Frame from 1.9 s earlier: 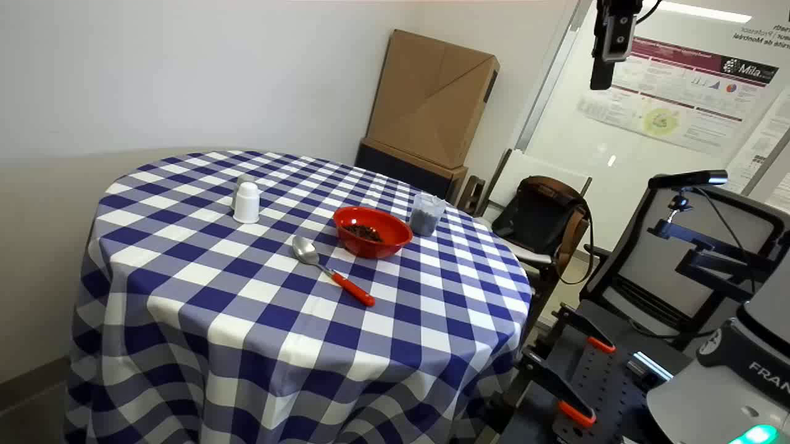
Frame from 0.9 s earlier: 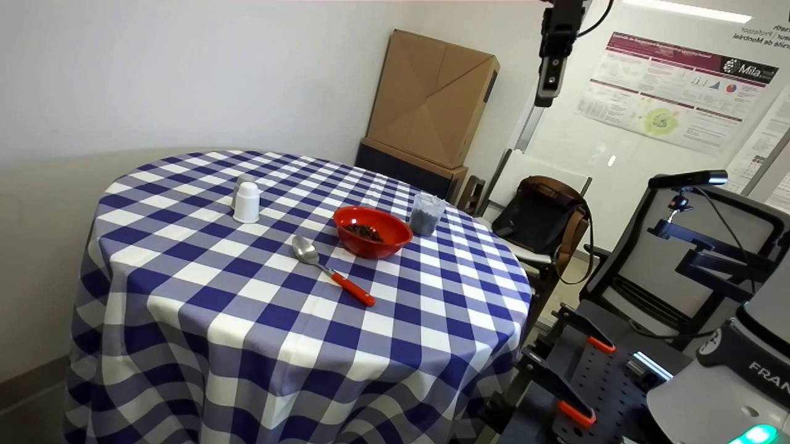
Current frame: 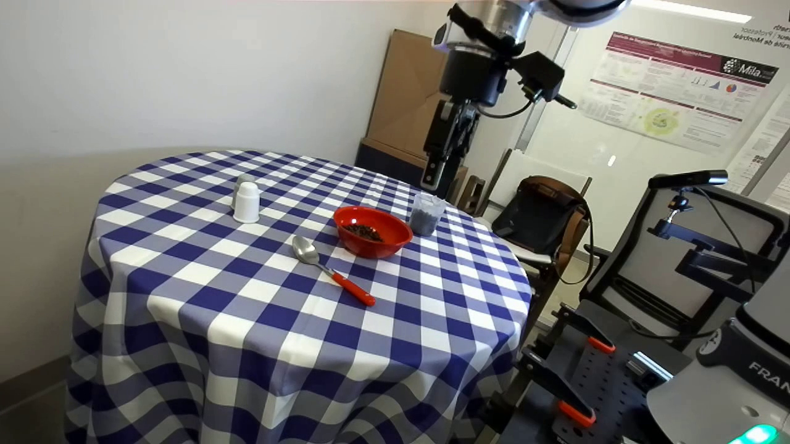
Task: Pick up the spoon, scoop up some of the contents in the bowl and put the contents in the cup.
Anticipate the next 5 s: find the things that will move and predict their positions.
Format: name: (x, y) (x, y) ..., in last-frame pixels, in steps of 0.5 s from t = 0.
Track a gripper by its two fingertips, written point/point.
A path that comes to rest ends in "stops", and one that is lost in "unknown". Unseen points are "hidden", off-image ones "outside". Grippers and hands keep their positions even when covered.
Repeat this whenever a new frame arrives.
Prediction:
gripper: (445, 179)/(427, 188) (424, 216)/(402, 228) (401, 239)/(376, 254) (389, 256)/(358, 273) (391, 271)/(359, 290) (389, 285)/(358, 307) (375, 296)/(362, 306) (367, 301)/(367, 301) (372, 294)/(362, 301) (382, 283)/(355, 301) (375, 289)/(361, 299)

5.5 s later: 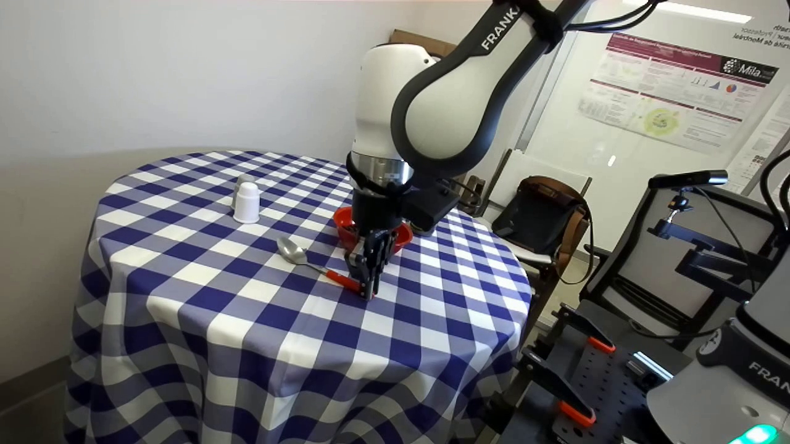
metal spoon with red handle: (321, 269) (335, 236) (349, 202) (392, 194) (409, 200) (407, 213) (401, 224) (397, 231) (397, 241) (394, 250) (386, 247)
gripper: (369, 291)/(364, 297) (367, 278)/(362, 283) (402, 216)/(398, 219) (441, 197)/(438, 202) (454, 192)/(452, 198) (451, 199)/(450, 206) (443, 208)/(443, 215) (440, 215)/(440, 222) (440, 227)/(441, 234) (441, 240)/(440, 247) (433, 241)/(430, 245)

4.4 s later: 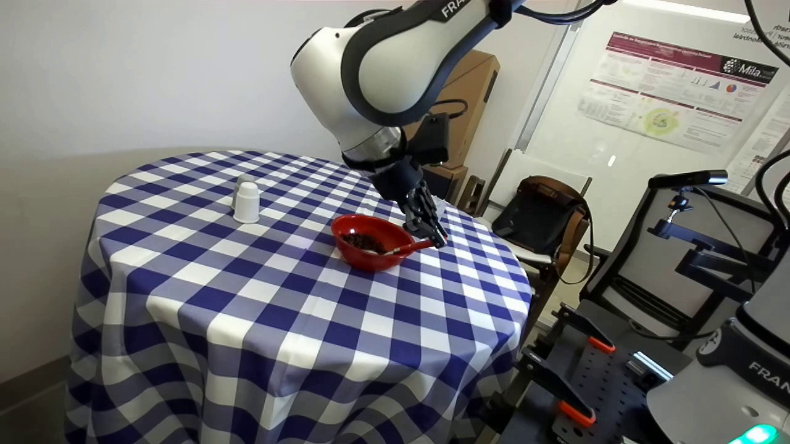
metal spoon with red handle: (395, 250) (388, 248) (380, 240) (375, 229) (379, 220) (382, 212) (390, 200) (403, 189) (417, 179) (436, 178) (449, 183)
gripper: (441, 237)/(440, 244) (435, 242)/(432, 246) (428, 236)/(424, 239) (426, 228)/(422, 231) (430, 221)/(426, 223) (431, 217)/(427, 220) (432, 197)/(427, 198) (440, 186)/(435, 186) (455, 184)/(450, 184) (470, 182)/(465, 183) (484, 189)/(479, 189)

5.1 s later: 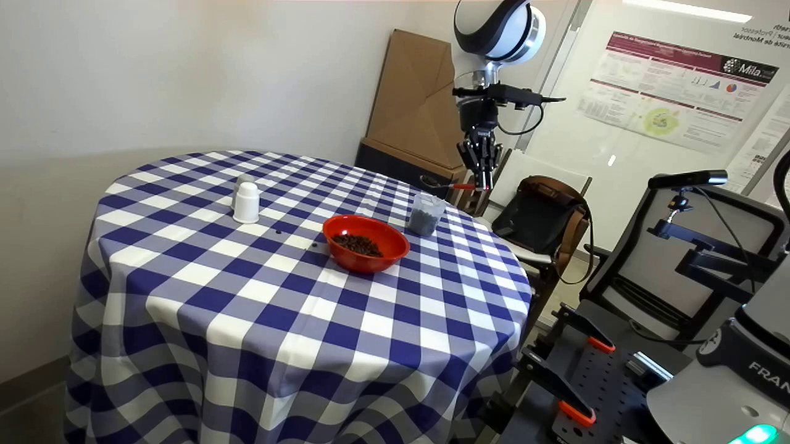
metal spoon with red handle: (452, 185) (459, 187) (460, 186) (463, 180) (464, 176) (460, 174) (439, 174) (416, 183) (412, 199) (411, 210) (411, 220)
gripper: (487, 190)/(482, 191) (495, 191)/(490, 193) (497, 187)/(492, 191) (498, 181)/(494, 186) (499, 177)/(495, 182) (498, 177)/(494, 183) (480, 174)/(477, 178) (465, 181)/(463, 184) (461, 204)/(459, 208) (461, 201)/(458, 204) (457, 217)/(453, 219)

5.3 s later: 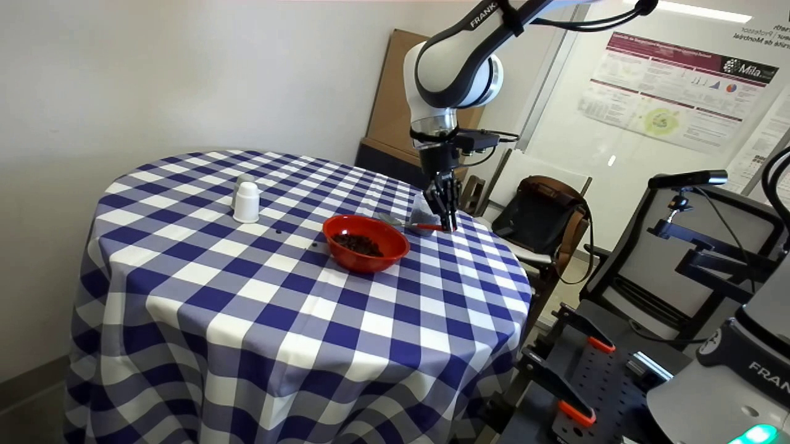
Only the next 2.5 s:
metal spoon with red handle: (411, 226) (405, 237) (401, 240) stops
gripper: (453, 229)/(449, 232) (443, 245)/(439, 248) (437, 257)/(433, 260) (438, 253)/(426, 261) (432, 204)/(409, 208) (452, 144)/(430, 142)

